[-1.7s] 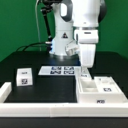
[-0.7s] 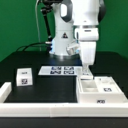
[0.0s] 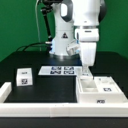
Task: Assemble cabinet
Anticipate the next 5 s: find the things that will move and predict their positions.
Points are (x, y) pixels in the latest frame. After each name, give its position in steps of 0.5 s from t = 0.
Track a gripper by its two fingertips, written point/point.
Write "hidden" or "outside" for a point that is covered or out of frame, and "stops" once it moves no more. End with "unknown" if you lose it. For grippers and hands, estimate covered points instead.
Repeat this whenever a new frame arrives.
white cabinet door with handle: (84, 72) (85, 72) (85, 72) (84, 73) (84, 73) (84, 74) (84, 75) (85, 76) (85, 77) stops
gripper: (85, 72)/(85, 72) (86, 72)/(85, 72) (86, 72)/(86, 72) (84, 73)/(84, 72) (84, 73)/(84, 72) (84, 74)/(84, 73) (84, 74)/(84, 73) (86, 76)/(86, 76) (86, 76)/(86, 76) (86, 76)/(86, 76) (85, 77)/(85, 77)

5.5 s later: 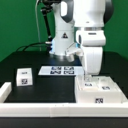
white cabinet door with handle: (87, 81) (87, 83) (88, 84) stops
gripper: (87, 81)/(87, 80) (88, 84)/(88, 84) (88, 84)/(88, 83) (89, 80)/(85, 74) (87, 67)/(89, 63) (89, 66)/(92, 63) (86, 67)/(95, 64) (84, 69)/(100, 66) (81, 74)/(102, 71) (80, 75)/(102, 73) (78, 89)/(100, 86)

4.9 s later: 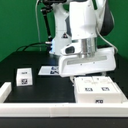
white cabinet door with handle: (88, 85) (88, 85) (88, 84) (86, 82) (85, 80) (86, 79) (86, 79) (89, 78) (89, 79) (90, 79) (92, 86)
white cabinet door with handle: (103, 84) (104, 84) (103, 84) (103, 82) (102, 80) (103, 79) (103, 79) (106, 78) (106, 79) (108, 78) (110, 86)
white cabinet body: (97, 91) (98, 91) (97, 90) (96, 88) (94, 84) (95, 82) (95, 81) (98, 81) (98, 81) (99, 80) (101, 84)
gripper: (78, 87)/(99, 84) (79, 91)/(100, 87) (86, 90)/(93, 88) (88, 88)/(89, 88) (89, 73)/(89, 73) (91, 67)/(91, 67) (91, 65)/(91, 65) (94, 61)/(94, 61) (93, 62)/(93, 62) (95, 58)/(95, 58) (96, 57)/(96, 57)

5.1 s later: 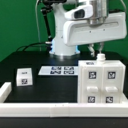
white cabinet top block: (24, 77) (24, 77) (24, 77) (24, 77) (24, 77) (24, 77) (25, 77) (25, 77) (25, 76) (42, 67) (60, 57)
gripper: (96, 56)/(96, 56) (87, 63)/(101, 61) (51, 68)/(71, 65) (35, 67)/(56, 65) (27, 69)/(47, 67) (10, 72)/(31, 69) (16, 76)/(35, 73) (13, 78)/(33, 75) (17, 78)/(30, 76) (31, 74)/(44, 72) (52, 59)/(66, 57)

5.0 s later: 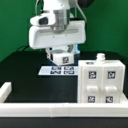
white cabinet top block: (60, 57) (68, 51) (75, 46) (84, 42) (90, 43) (99, 47) (103, 49) (102, 51) (102, 54) stops
gripper: (52, 59)/(66, 57) (62, 53)/(77, 51) (66, 48)/(81, 46) (75, 44)/(92, 41) (80, 46)/(97, 43) (90, 50)/(108, 47) (96, 52)/(114, 49) (90, 54)/(107, 51) (92, 57)/(108, 54) stops

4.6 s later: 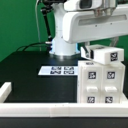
gripper: (92, 57)/(109, 54) (91, 57)/(110, 54) (91, 56)/(111, 55) (92, 55)/(111, 55) (95, 54)/(109, 56) (99, 54)/(103, 57) (102, 54)/(99, 57) (105, 53)/(100, 58) (107, 42)/(105, 44) (102, 43)/(112, 44) (98, 44)/(119, 42)

